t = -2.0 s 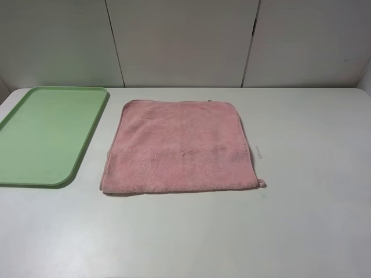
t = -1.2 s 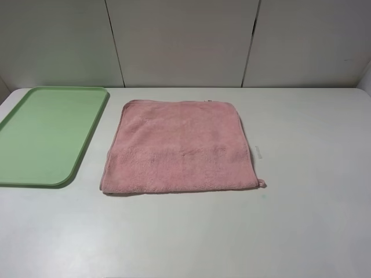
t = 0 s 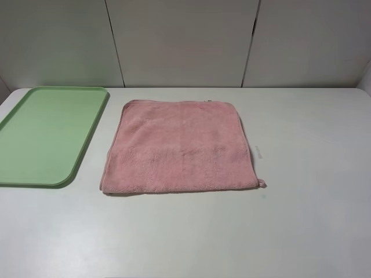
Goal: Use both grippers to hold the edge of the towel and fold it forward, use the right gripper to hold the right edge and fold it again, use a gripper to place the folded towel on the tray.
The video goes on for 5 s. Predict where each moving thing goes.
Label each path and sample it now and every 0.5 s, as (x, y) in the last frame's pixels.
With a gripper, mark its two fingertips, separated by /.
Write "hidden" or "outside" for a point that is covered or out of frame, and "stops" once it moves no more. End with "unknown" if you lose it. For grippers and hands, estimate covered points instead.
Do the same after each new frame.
left gripper: outside outside outside (72, 192)/(78, 136) (99, 206)/(103, 153) (108, 201)/(114, 155) (105, 208)/(114, 163) (106, 213)/(114, 167) (118, 203)/(122, 161) (116, 217)/(125, 175) (123, 211)/(130, 180)
right gripper: outside outside (313, 123)/(344, 94) (252, 166)/(270, 123) (245, 186)/(252, 142) (241, 195)/(246, 153) (239, 200)/(242, 160) (239, 208)/(240, 168) (239, 210)/(239, 170) stops

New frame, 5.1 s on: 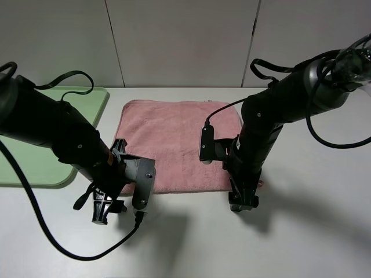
pink towel: (180, 148) (180, 150) (180, 152) (179, 154) (176, 152) (171, 160) (166, 169) (165, 169) (165, 168) (167, 168) (170, 167)
left gripper: (125, 210)/(131, 180) (128, 199)/(130, 192) (129, 195)/(130, 191) (126, 198)/(128, 193) (110, 192)/(112, 186) (85, 194)/(87, 189) (60, 197)/(63, 191) (64, 177)/(67, 171) (71, 160)/(73, 155) (85, 152)/(87, 147) (98, 145)/(100, 140)
right gripper: (236, 211)/(237, 173) (231, 199)/(233, 184) (228, 187)/(230, 182) (231, 192)/(233, 187) (232, 185)/(234, 180) (238, 189)/(240, 183) (243, 192)/(245, 186) (241, 180)/(244, 174) (239, 167)/(241, 162) (235, 155)/(237, 149) (234, 147)/(236, 142)

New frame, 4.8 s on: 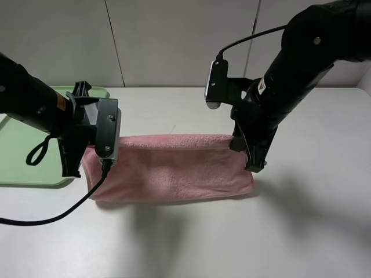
pink towel: (168, 168) (172, 166) (174, 164) (176, 169) stops
left gripper: (93, 148)/(94, 143) (104, 142)/(106, 137) (107, 143)/(108, 138) (116, 155)/(116, 130) (102, 159)/(99, 121) outside outside outside outside outside outside
right gripper: (233, 148)/(235, 143) (234, 146)/(236, 141) (235, 143)/(237, 138) (236, 150)/(239, 126) (234, 153)/(242, 120) (223, 159)/(244, 128) (212, 168)/(243, 137) (208, 170)/(242, 140) (206, 166)/(242, 140) (204, 159)/(244, 141) (201, 152)/(245, 142)

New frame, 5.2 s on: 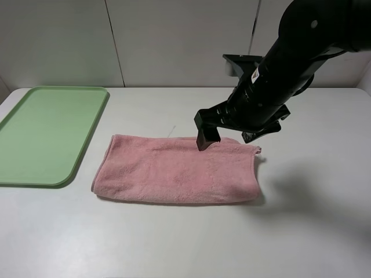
pink towel: (177, 170) (177, 170) (177, 170) (177, 170) (177, 170) (182, 169) (187, 168) (210, 168) (240, 159) (269, 151) (256, 156)
right gripper: (201, 150)/(245, 142) (206, 153)/(251, 146) (217, 164)/(259, 162) (226, 166)/(266, 164) (226, 169)/(263, 166) (234, 163)/(239, 162) (238, 162)/(243, 160) (261, 150)/(265, 148) (287, 135)/(291, 133) (310, 121)/(315, 119) (276, 131)/(281, 129)

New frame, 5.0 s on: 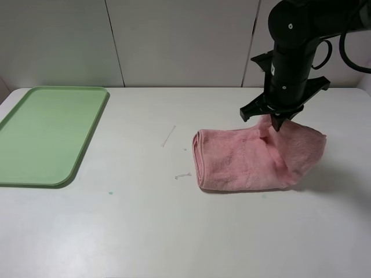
pink towel: (256, 156) (245, 159) (235, 159) (234, 159) (236, 159) stops
right gripper: (276, 131)/(281, 129) (254, 138)/(258, 136) (232, 138)/(237, 136) (226, 140)/(232, 137) (200, 142)/(238, 141) (206, 145)/(255, 139) (237, 145)/(291, 136) (294, 173)/(356, 155) outside outside outside

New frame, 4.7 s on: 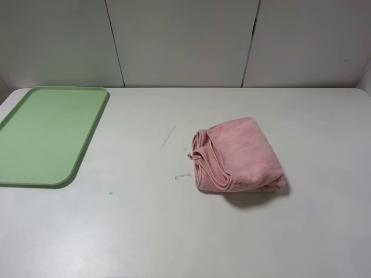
left gripper: outside outside outside outside outside outside (98, 127)/(45, 130) (180, 140)/(130, 140) (218, 148)/(171, 149) (222, 155)/(177, 157) (224, 158)/(186, 160)

